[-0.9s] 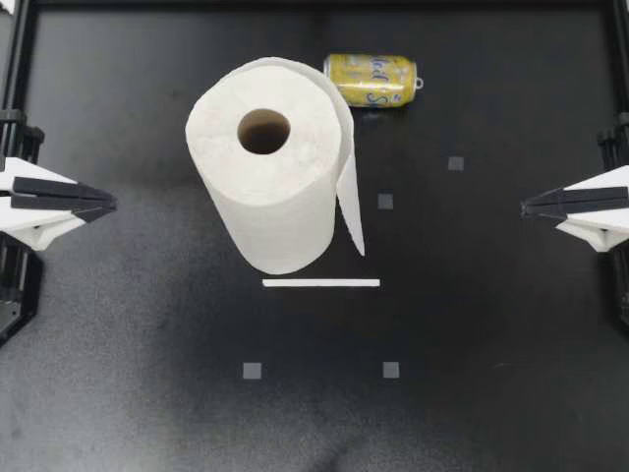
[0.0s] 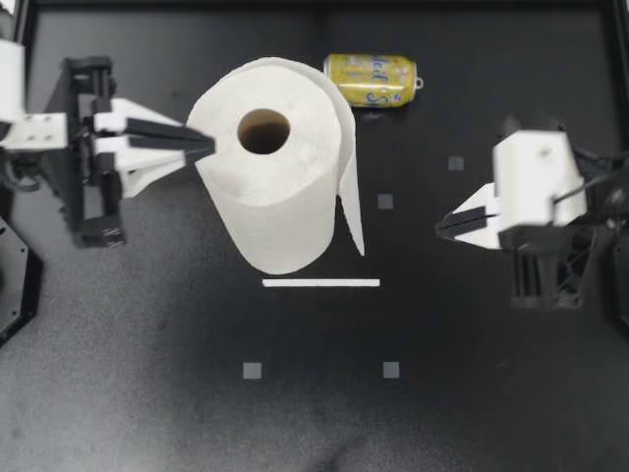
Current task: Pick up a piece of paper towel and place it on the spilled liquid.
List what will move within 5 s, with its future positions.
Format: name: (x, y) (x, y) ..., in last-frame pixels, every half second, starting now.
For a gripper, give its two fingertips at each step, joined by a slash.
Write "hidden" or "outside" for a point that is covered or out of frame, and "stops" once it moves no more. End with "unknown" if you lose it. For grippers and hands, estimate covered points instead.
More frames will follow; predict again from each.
white paper towel sheet: (345, 157) (345, 157) (348, 157) (345, 157) (345, 159) (348, 153) (350, 146) (359, 153) (382, 161) (412, 177) (424, 172)
left gripper: (214, 142)/(214, 149) (231, 129)/(231, 136) (228, 131)/(228, 138) (233, 130)/(233, 138) (233, 130)/(233, 138) (233, 130)/(233, 138) (233, 130)/(233, 138) (232, 131)/(232, 139) (230, 128)/(229, 136) stops
right gripper: (437, 233)/(435, 227) (422, 232)/(426, 225) (364, 280)/(400, 242) (335, 245)/(384, 215) (336, 196)/(383, 184) (335, 176)/(386, 152) (357, 155)/(370, 155) (369, 161)/(378, 161) (407, 177)/(415, 174) (465, 181)/(472, 178) (474, 162)/(481, 159)

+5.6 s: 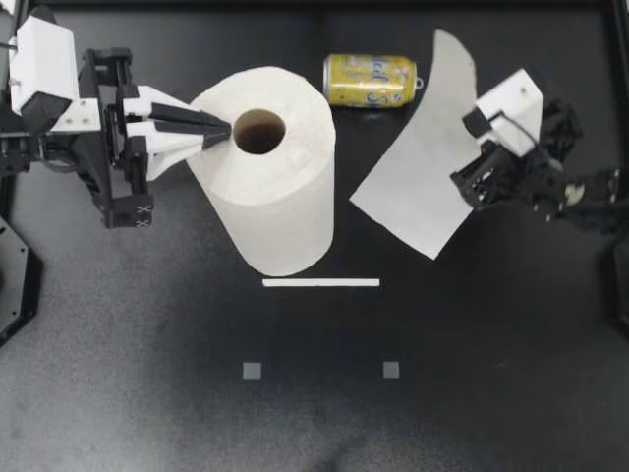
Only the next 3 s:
white paper towel sheet: (432, 160) (449, 130) (455, 108) (451, 113) stops
left gripper: (231, 126)/(230, 134) (231, 126)/(230, 134) (231, 126)/(230, 134) (231, 126)/(230, 134) (222, 131)/(222, 139) (194, 153)/(195, 161) (180, 192)/(180, 200)
right gripper: (470, 136)/(475, 132) (476, 102)/(481, 98) (472, 78)/(476, 74) (461, 86)/(472, 61) (464, 71)/(478, 41) (448, 110)/(465, 84) (434, 177)/(435, 157)

